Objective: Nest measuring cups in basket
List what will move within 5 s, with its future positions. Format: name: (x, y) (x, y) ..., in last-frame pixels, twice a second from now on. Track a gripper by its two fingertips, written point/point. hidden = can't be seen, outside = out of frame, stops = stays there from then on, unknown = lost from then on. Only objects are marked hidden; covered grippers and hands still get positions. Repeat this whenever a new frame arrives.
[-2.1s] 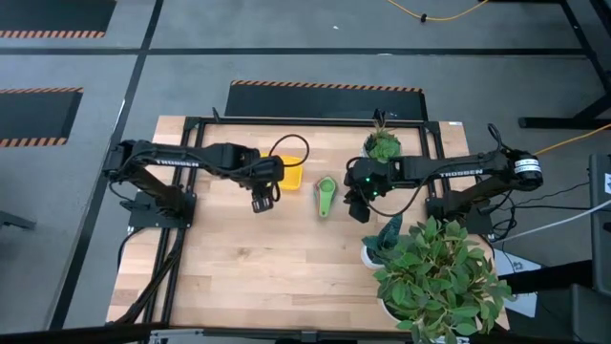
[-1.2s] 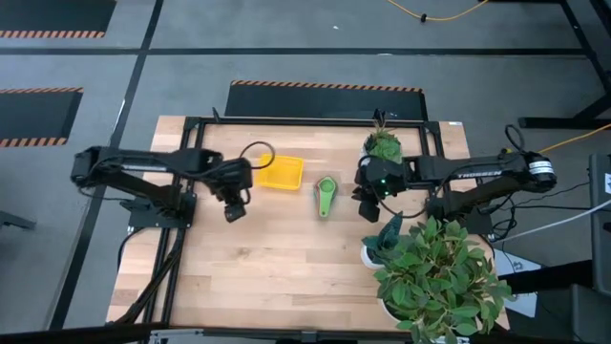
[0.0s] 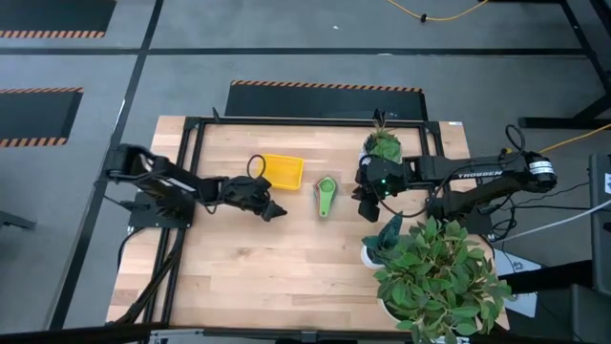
robot's left gripper: (283, 209)/(287, 213) (304, 212)/(308, 215) (311, 206)/(315, 206) (318, 208)/(323, 208) (318, 206)/(323, 205) stops
robot's right gripper: (353, 197)/(354, 193) (350, 201)/(351, 197) (349, 201)/(350, 197) (345, 199)/(347, 195) (333, 203)/(335, 199) (328, 204)/(330, 201) (324, 205)/(325, 202) (322, 208)/(323, 204) (322, 209)/(324, 206) (331, 212)/(332, 208) (327, 215)/(328, 212)

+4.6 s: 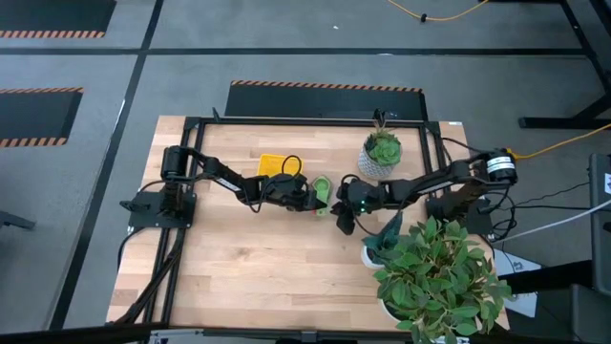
colorful nested measuring cups: (322, 193) (322, 193) (322, 193) (322, 193) (322, 192) (323, 191) (326, 183) (301, 179) (277, 175) (271, 175) (276, 178)
robot's left gripper: (322, 206)/(327, 206) (322, 206)/(327, 206) (322, 206)/(327, 206) (322, 206)/(327, 206) (323, 206)/(327, 206) (327, 206)/(329, 206) (330, 199)/(331, 199) (306, 179)/(306, 178) (276, 187)/(277, 186) (275, 190)/(276, 189) (280, 190)/(282, 189)
robot's right gripper: (331, 212)/(332, 208) (324, 215)/(325, 211) (323, 215)/(324, 211) (323, 218)/(324, 214) (326, 223)/(326, 219) stops

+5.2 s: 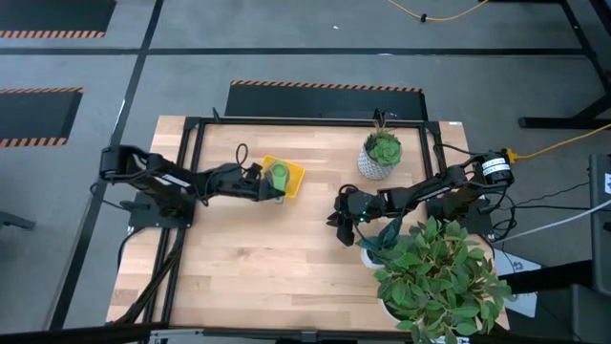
colorful nested measuring cups: (279, 180) (280, 182) (281, 183) (284, 184) (287, 187) (287, 188) (288, 192) stops
robot's left gripper: (284, 193)/(285, 193) (287, 196)/(289, 195) (287, 196)/(289, 195) (286, 193)/(289, 192) (285, 198)/(288, 196) (285, 200)/(287, 198) (281, 203)/(284, 201) (280, 202)/(283, 199) (277, 198)/(280, 195) (263, 203)/(267, 200) (256, 207)/(261, 206)
robot's right gripper: (327, 223)/(328, 219) (327, 223)/(328, 219) (327, 223)/(328, 219) (327, 223)/(328, 219) (327, 223)/(328, 219) (327, 223)/(328, 219) (327, 223)/(328, 219) (327, 223)/(328, 219) (327, 223)/(328, 219) (326, 223)/(327, 219) (313, 204)/(314, 200)

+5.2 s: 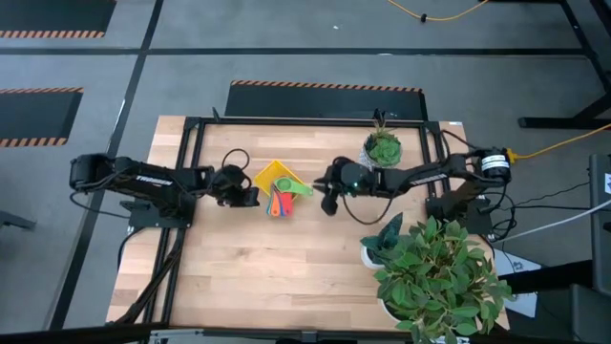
robot's right gripper: (313, 187)/(314, 183) (315, 176)/(317, 173) (311, 184)/(313, 181) (306, 197)/(307, 193) (304, 202)/(305, 198) (305, 190)/(307, 187) (306, 193)/(308, 190) (300, 190)/(301, 187) (299, 172)/(301, 169) (295, 195)/(297, 192) (295, 198)/(296, 195)

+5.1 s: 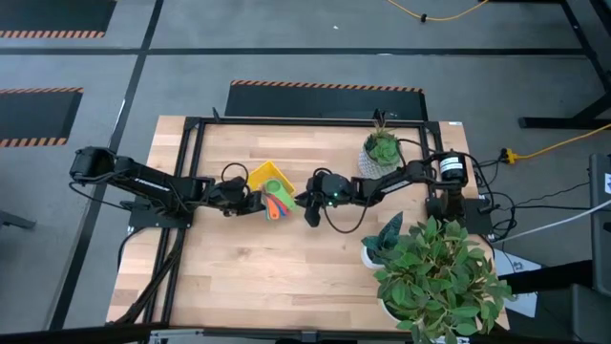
robot's left gripper: (261, 210)/(266, 208) (263, 209)/(269, 207) (260, 217)/(265, 216) (262, 217)/(268, 215) (273, 214)/(278, 213) (274, 217)/(279, 217) (257, 217)/(262, 220) (260, 206)/(266, 210) (260, 212)/(265, 215) (270, 218)/(274, 222) (276, 210)/(281, 214)
robot's right gripper: (294, 201)/(296, 197) (286, 202)/(287, 199) (290, 205)/(290, 201) (294, 202)/(295, 198) (291, 206)/(292, 202) (292, 208)/(293, 203) (296, 201)/(298, 197) (295, 189)/(297, 185) (296, 178)/(298, 174) stops

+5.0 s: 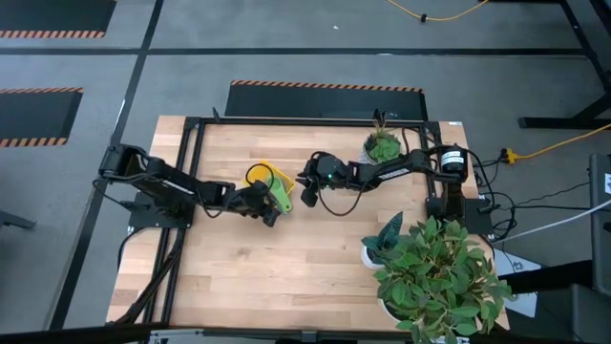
colorful nested measuring cups: (278, 193) (280, 183) (280, 178) (280, 178) (280, 178) (283, 178) stops
robot's left gripper: (276, 210)/(281, 214) (280, 195)/(285, 198) (282, 207)/(286, 211) (275, 179)/(278, 184) (247, 141)/(253, 144) (244, 153)/(251, 156) (248, 174)/(254, 178) (240, 181)/(245, 185) (248, 175)/(249, 182) (240, 173)/(242, 182) (245, 187)/(247, 197)
robot's right gripper: (296, 179)/(298, 175) (301, 173)/(302, 169) (303, 180)/(304, 176) (303, 186)/(304, 182) (303, 186)/(304, 182) (303, 186)/(304, 182) (304, 186)/(305, 182) (303, 191)/(304, 187) (296, 187)/(296, 183) (306, 180)/(306, 176) (316, 183)/(315, 178)

